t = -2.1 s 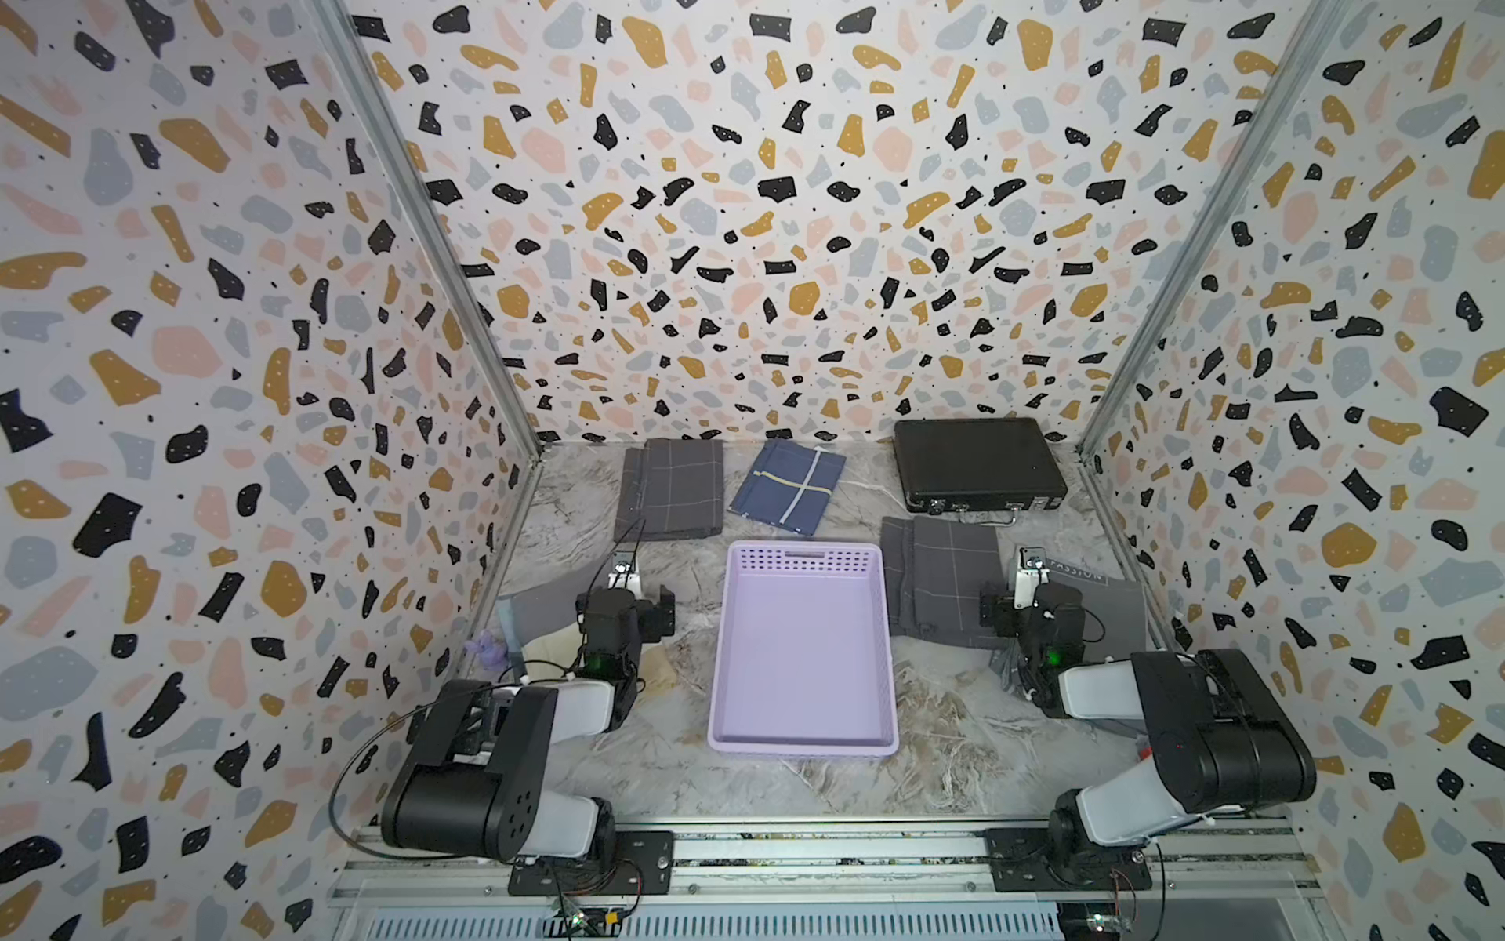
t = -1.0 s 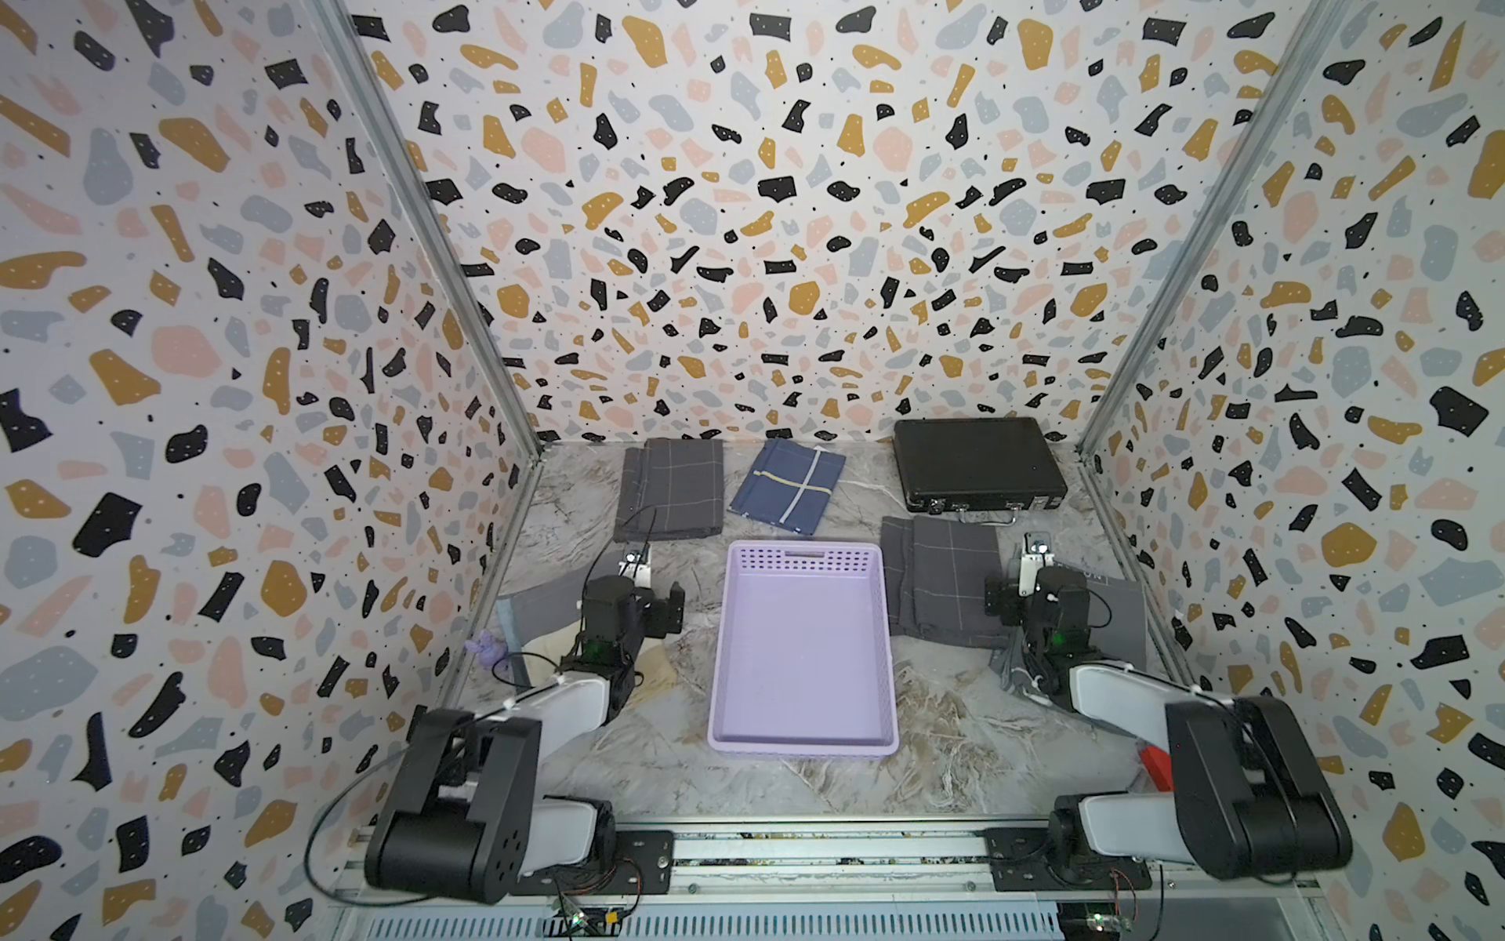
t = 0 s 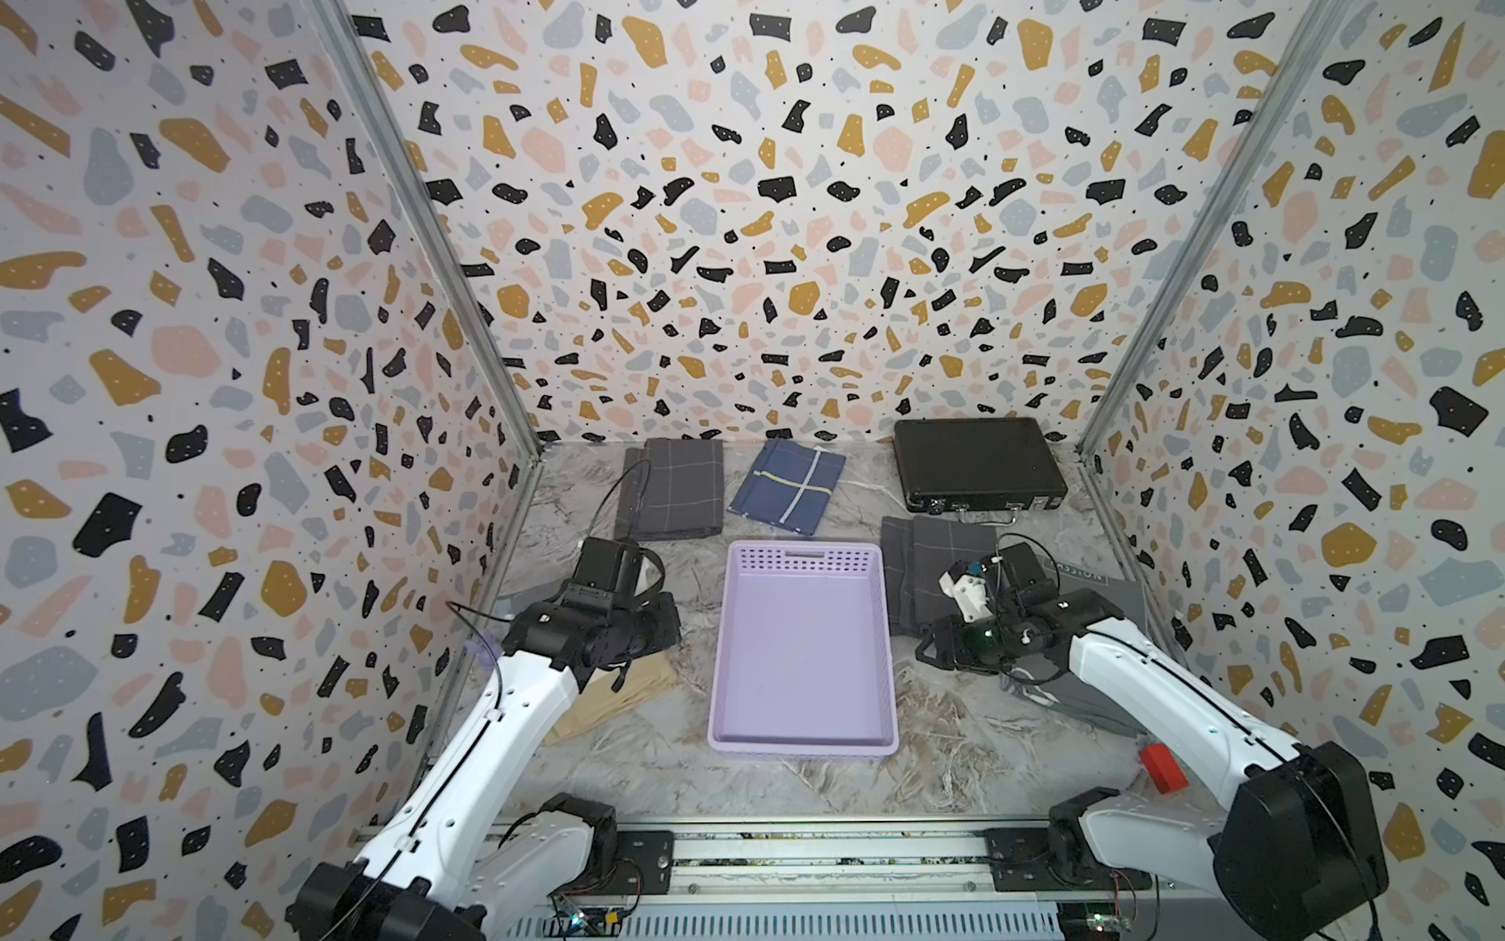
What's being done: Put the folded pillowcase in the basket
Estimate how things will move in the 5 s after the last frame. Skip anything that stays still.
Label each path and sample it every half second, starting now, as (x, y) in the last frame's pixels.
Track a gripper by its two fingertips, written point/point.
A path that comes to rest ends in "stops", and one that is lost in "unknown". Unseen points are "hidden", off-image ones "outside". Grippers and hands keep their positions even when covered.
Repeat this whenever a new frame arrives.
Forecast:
lavender plastic basket: (804, 647) (789, 640) (773, 633) (760, 630) stops
dark gray checked pillowcase: (948, 579) (948, 579) (948, 579) (948, 579) (948, 579) (945, 581) (934, 602) (919, 623) (925, 622) (938, 621) (946, 623)
robot's left gripper: (670, 627)/(673, 626) (675, 636)/(696, 631) (676, 630)/(697, 625) (675, 631)/(698, 625) (690, 600)/(721, 594) (791, 556)/(791, 556) (832, 528)/(857, 526) (847, 570)/(882, 571) (838, 584)/(872, 582) (862, 573)/(900, 571) (862, 579)/(913, 581)
robot's right gripper: (916, 655)/(939, 659) (874, 659)/(876, 659) (854, 651)/(857, 652) (819, 648)/(832, 651) (850, 624)/(874, 625) (943, 581)/(943, 581) (928, 622)/(928, 622) (941, 609)/(942, 610) (935, 592)/(935, 592) (967, 600)/(967, 600) (966, 587)/(992, 599)

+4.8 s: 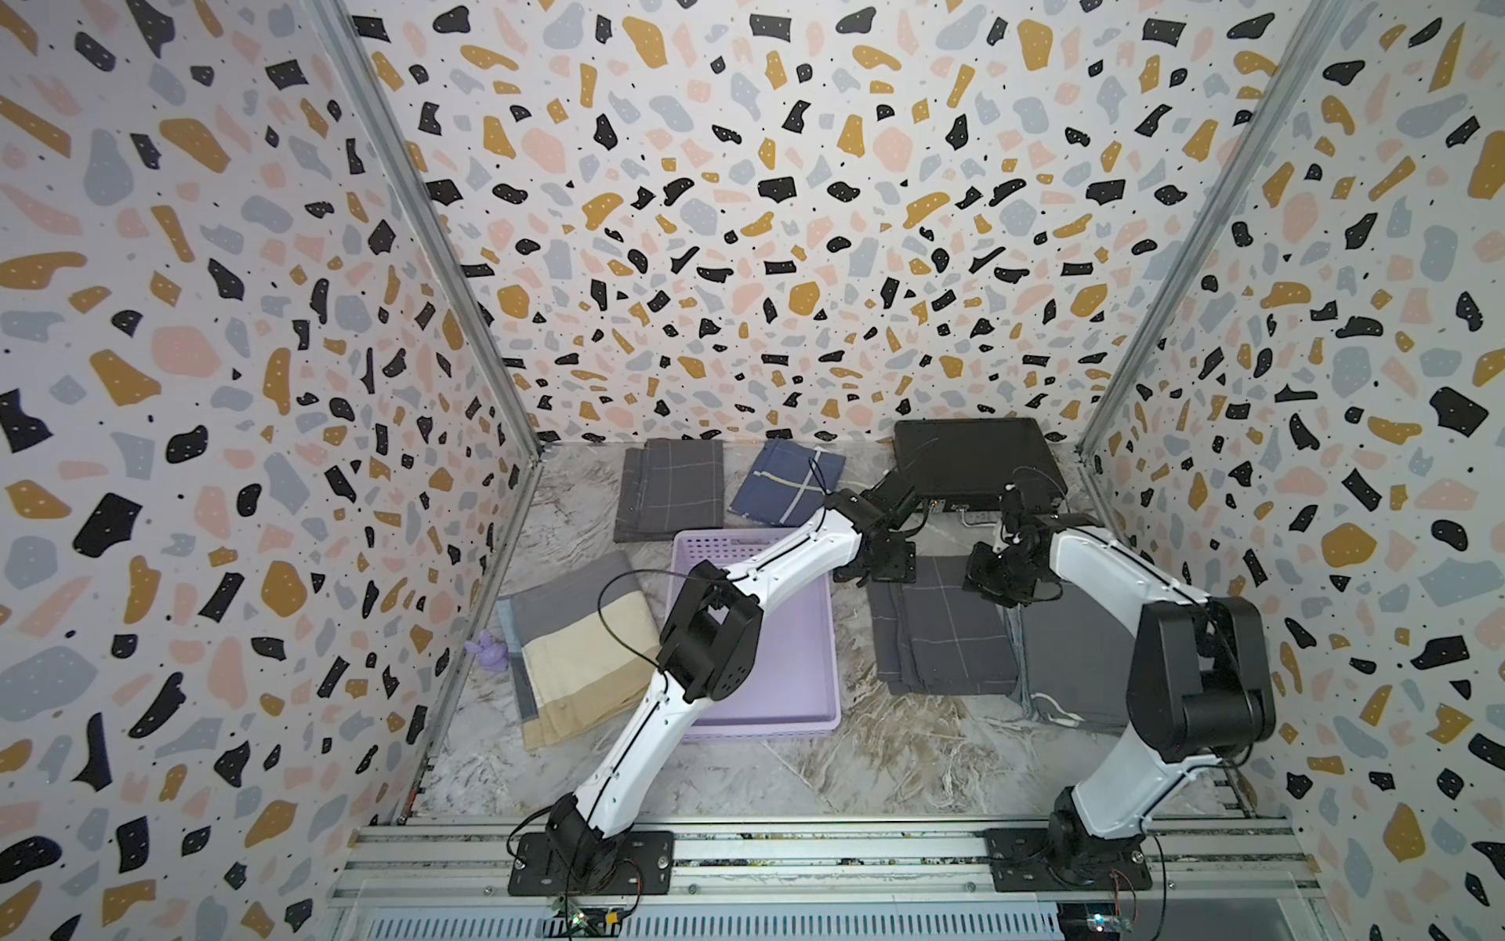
dark gray checked pillowcase: (945, 623) (947, 623) (941, 621) (928, 615) (915, 610) (890, 595) (802, 599) (763, 621) (747, 630) stops
robot's left gripper: (859, 575)/(907, 576) (874, 580)/(916, 579) (902, 574)/(903, 574) (893, 544)/(895, 545) (888, 560)/(889, 560) (895, 537)/(896, 537) (765, 536)/(767, 536) (723, 559)/(724, 559) (714, 567)/(715, 567) (685, 552)/(730, 551) (754, 564)/(796, 569)
robot's right gripper: (964, 586)/(982, 594) (968, 618)/(994, 629) (971, 620)/(996, 630) (962, 628)/(994, 641) (961, 644)/(962, 645) (942, 597)/(943, 598) (856, 632)/(857, 632) (811, 643)/(812, 643) (791, 652)/(792, 652) (784, 650)/(813, 648) (988, 589)/(1006, 595)

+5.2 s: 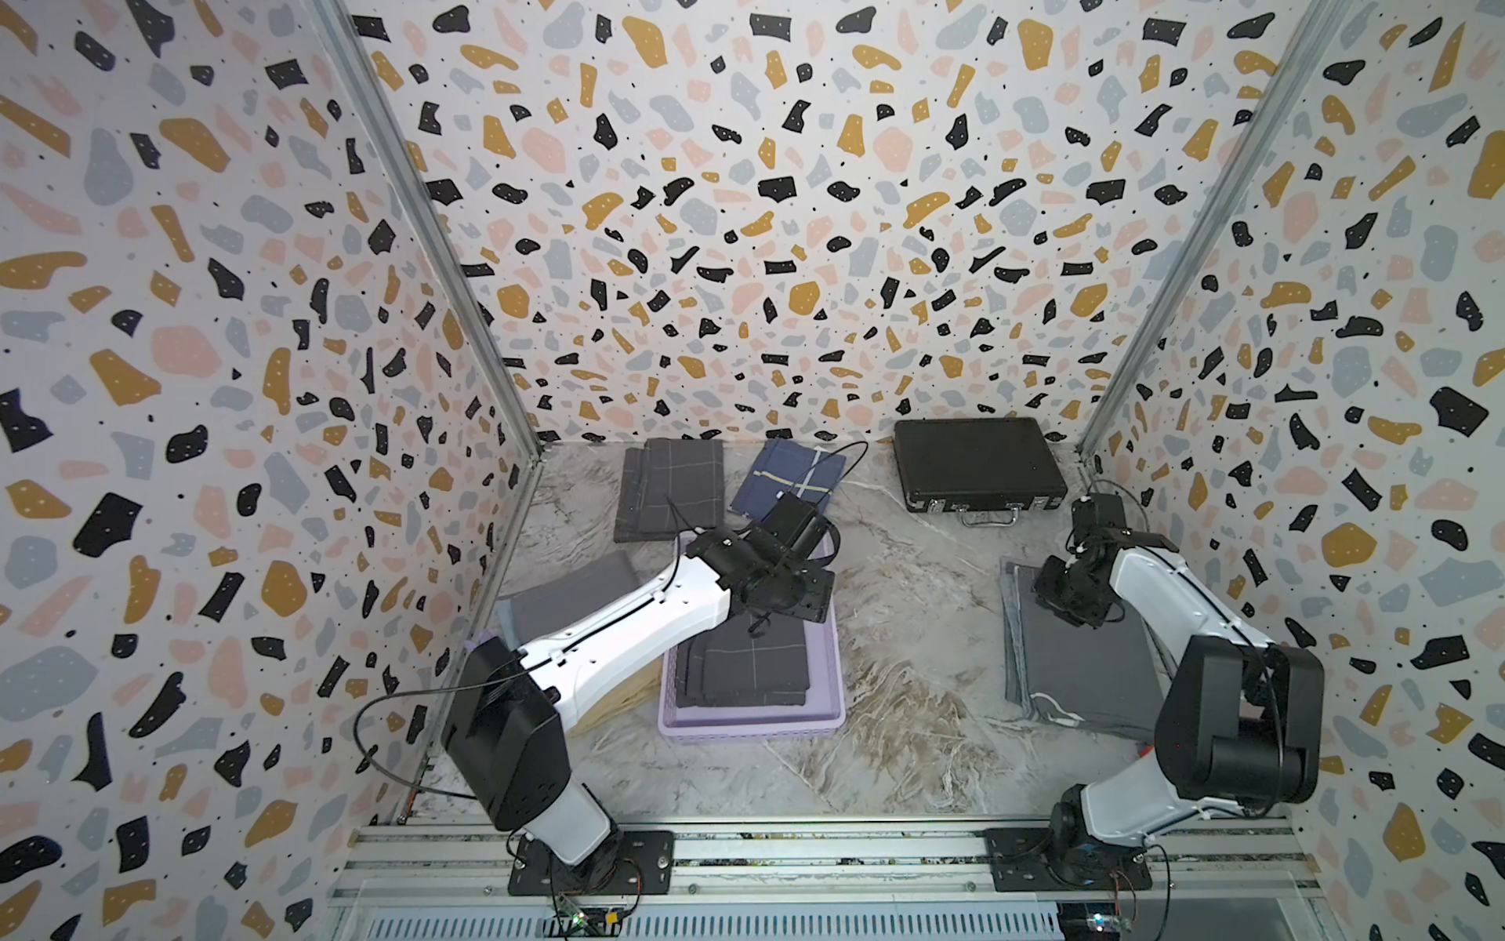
plain gray pillowcase: (1082, 647) (1062, 642) (981, 642) (986, 640) (971, 645) (971, 647) (971, 647) (968, 647) (952, 633) (922, 600) (788, 595)
robot's left gripper: (785, 590)/(825, 598) (816, 608)/(855, 619) (830, 592)/(870, 603) (880, 591)/(920, 603) (892, 598)/(933, 609) (887, 571)/(928, 577) (909, 581)/(938, 582) (918, 583)/(923, 583) (918, 586)/(920, 587) (899, 533)/(902, 533) (744, 523)/(747, 523)
robot's right gripper: (1040, 603)/(1053, 611) (1013, 624)/(1020, 629) (934, 630)/(944, 638) (1036, 645)/(1048, 655) (1013, 689)/(1025, 698) (1013, 660)/(1048, 684) (1015, 664)/(1056, 691) (1016, 680)/(1055, 706) (1018, 683)/(1018, 684) (967, 603)/(968, 603) (847, 619)/(847, 619)

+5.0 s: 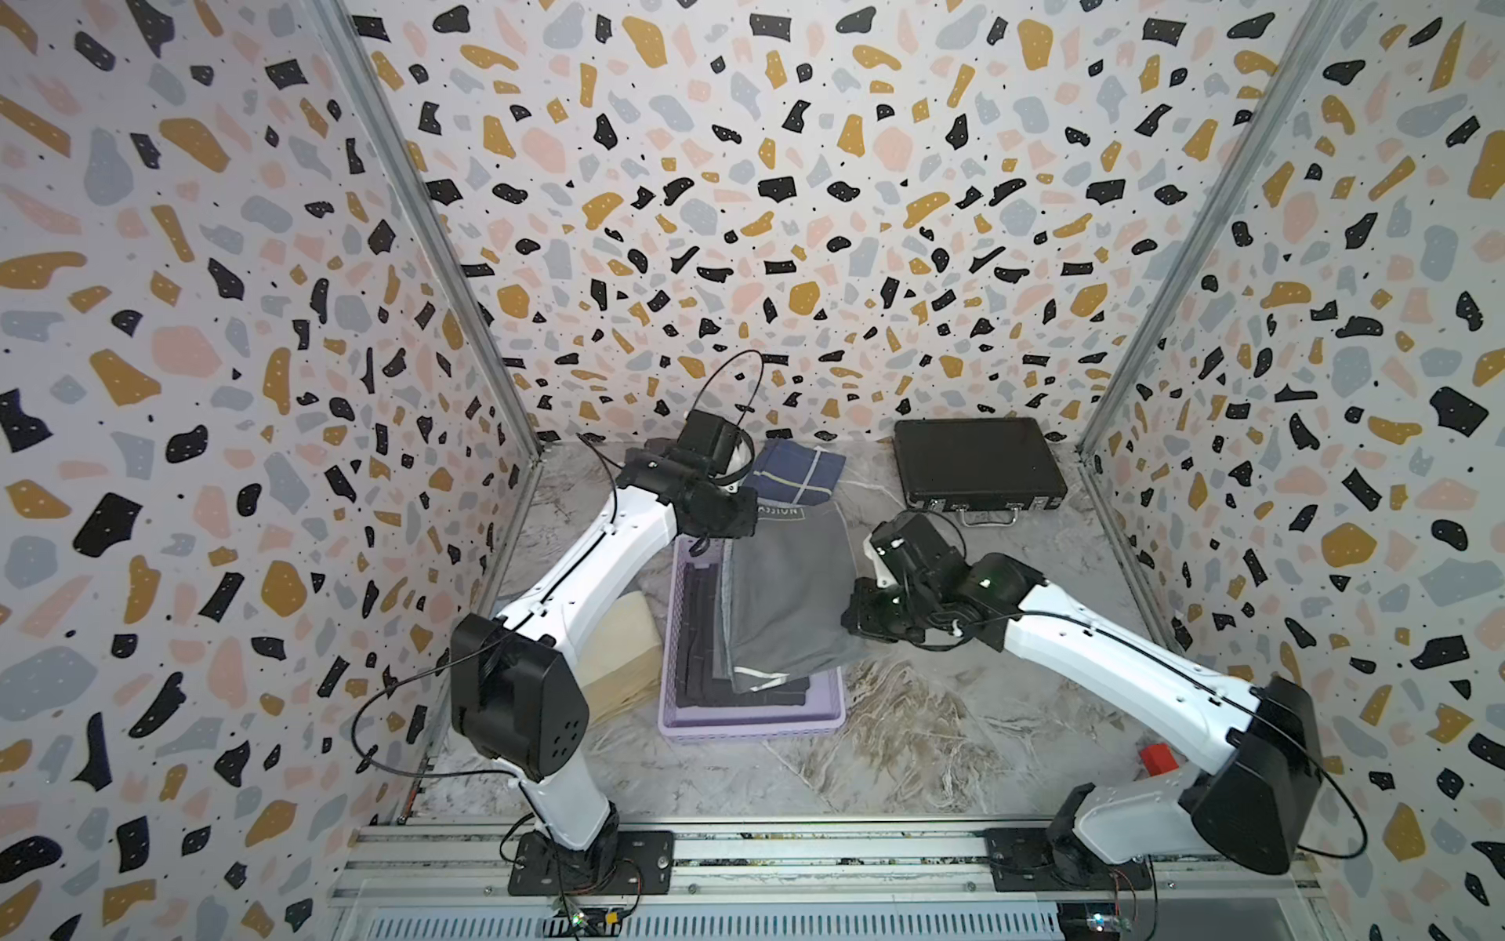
lavender plastic basket: (752, 630) (752, 630) (752, 630) (753, 631) (757, 634) (767, 638) (877, 647) (916, 636) (931, 628) stops
plain gray pillowcase: (788, 595) (764, 607) (752, 622) (753, 633) (756, 636) (764, 640) (870, 649) (910, 640) (926, 633) stops
cream and gray pillowcase: (581, 647) (581, 647) (581, 647) (581, 647) (581, 647) (581, 647) (581, 647) (581, 647) (587, 650) (629, 660) (706, 655)
robot's left gripper: (744, 523)/(747, 523) (725, 541)/(728, 541) (707, 545)/(710, 545) (689, 561)/(726, 559) (656, 550)/(701, 545) (635, 603)/(680, 593) (638, 611)/(682, 597) (609, 648)/(650, 625) (621, 675)/(657, 650) (681, 687)/(717, 666) (762, 696)/(800, 682)
robot's right gripper: (847, 619)/(847, 619) (813, 632)/(813, 633) (796, 657)/(796, 657) (791, 667)/(812, 670) (807, 635)/(840, 632) (841, 638)/(842, 638) (950, 655)/(952, 654) (1002, 642)/(1004, 642) (1004, 631)/(1033, 629) (996, 599)/(1027, 600) (991, 599)/(1023, 600)

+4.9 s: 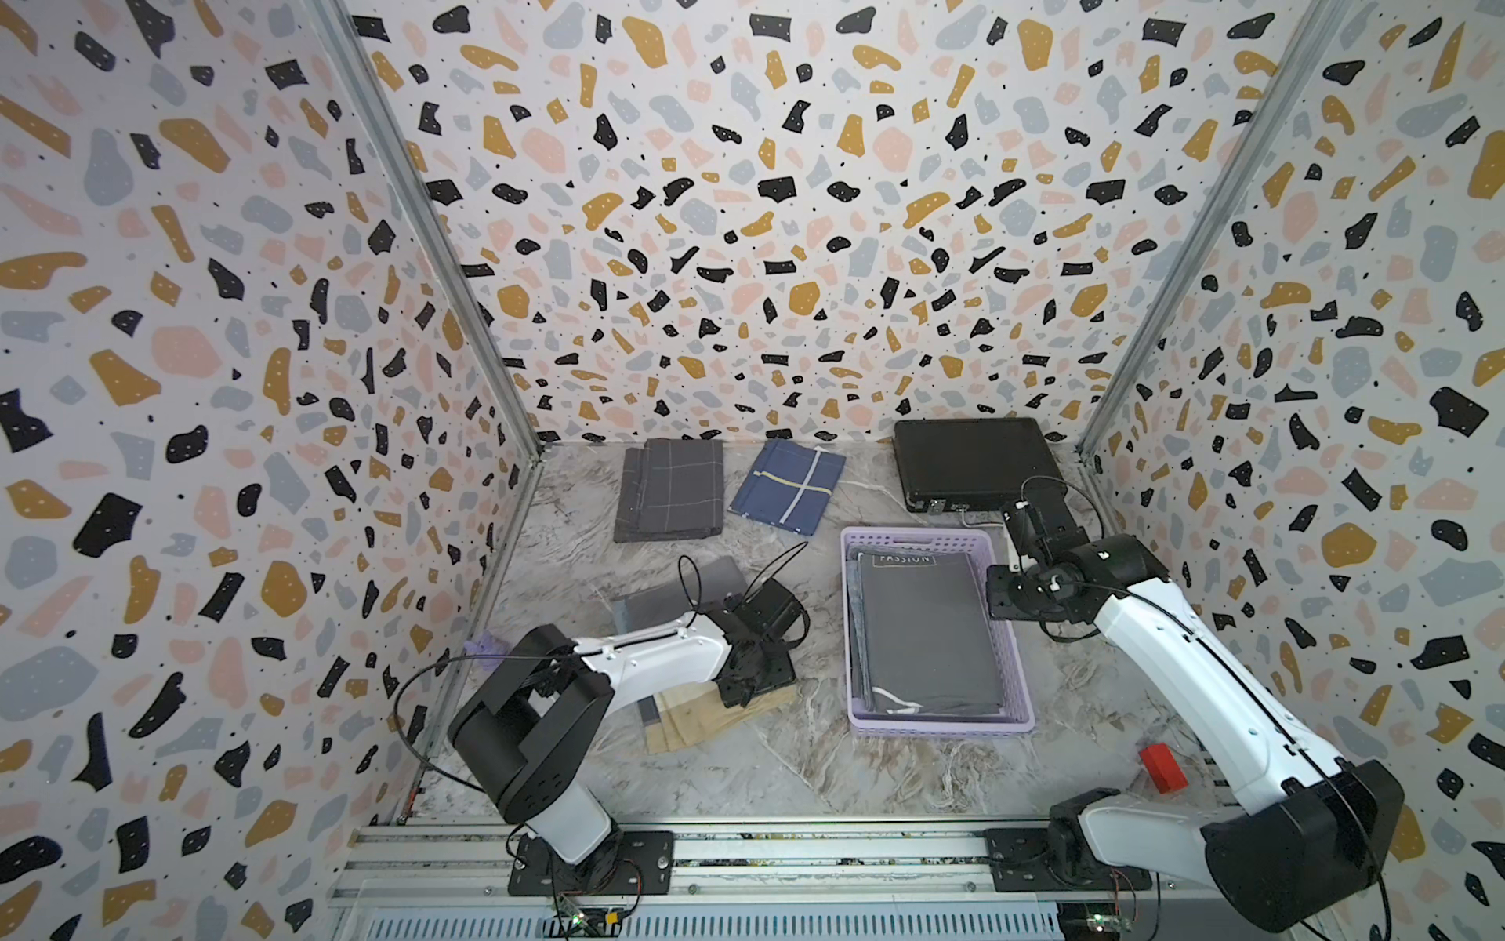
cream and gray pillowcase: (701, 654) (727, 659) (727, 659) (727, 659) (724, 655) (730, 647) (770, 625) (810, 602) (907, 601) (945, 619) (945, 629)
robot's left gripper: (747, 694)/(784, 679) (747, 694)/(796, 681) (630, 629)/(678, 602) (631, 646)/(678, 625) (645, 632)/(674, 620) (666, 623)/(669, 622) (672, 615)/(675, 614) (736, 564)/(739, 563) (856, 560)/(859, 559) (891, 566)/(894, 565) (874, 585)/(894, 584)
robot's right gripper: (992, 599)/(1023, 600) (958, 601)/(995, 600) (816, 632)/(853, 617) (778, 665)/(819, 651) (787, 701)/(827, 688) (776, 703)/(784, 701) (782, 693)/(782, 693) (845, 625)/(846, 625) (988, 635)/(988, 635) (1010, 646)/(1010, 646) (1005, 660)/(1014, 663)

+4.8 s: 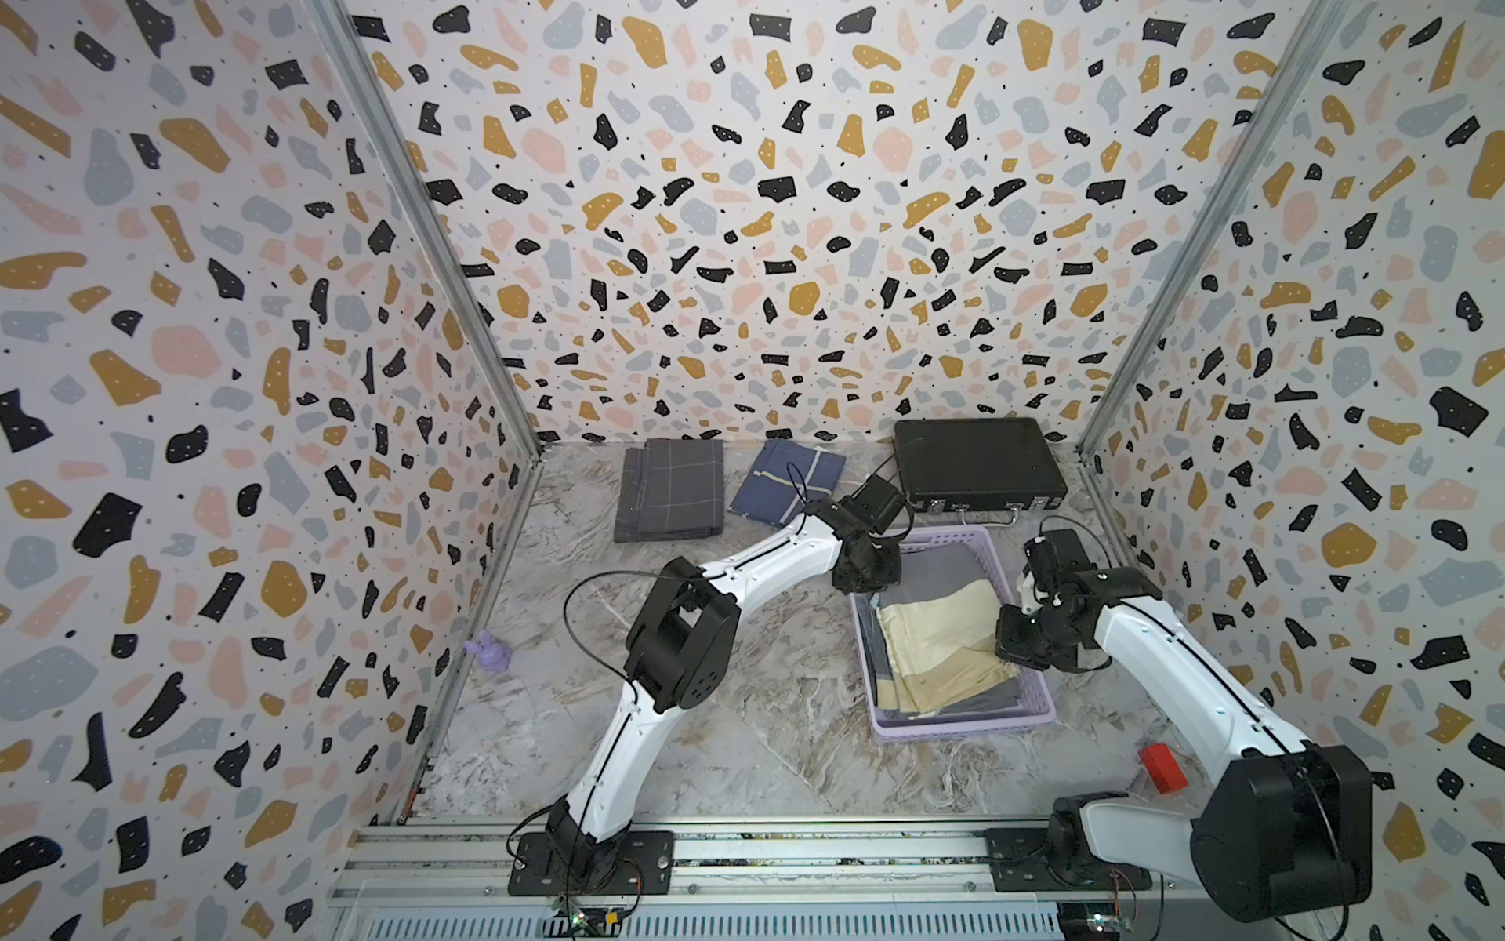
dark gray checked pillowcase: (670, 489) (670, 489) (670, 489) (670, 489) (670, 489) (672, 493) (680, 559) (712, 654) stops
robot's left gripper: (883, 585)/(886, 585) (862, 572)/(918, 568) (787, 550)/(840, 539) (708, 554)/(763, 541) (705, 507)/(729, 501) (681, 508)/(683, 507) (686, 587)/(687, 587) (723, 679)/(723, 679) (637, 592)/(676, 567) (625, 627)/(668, 604) (642, 628)/(668, 611)
robot's right gripper: (1007, 655)/(1008, 656) (1001, 653)/(1032, 663) (1005, 638)/(1005, 638) (988, 661)/(988, 661) (990, 603)/(1006, 608) (977, 616)/(986, 619) (978, 606)/(987, 609) (986, 602)/(995, 605) (856, 637)/(891, 631) (786, 668)/(826, 655) (765, 688)/(798, 679)

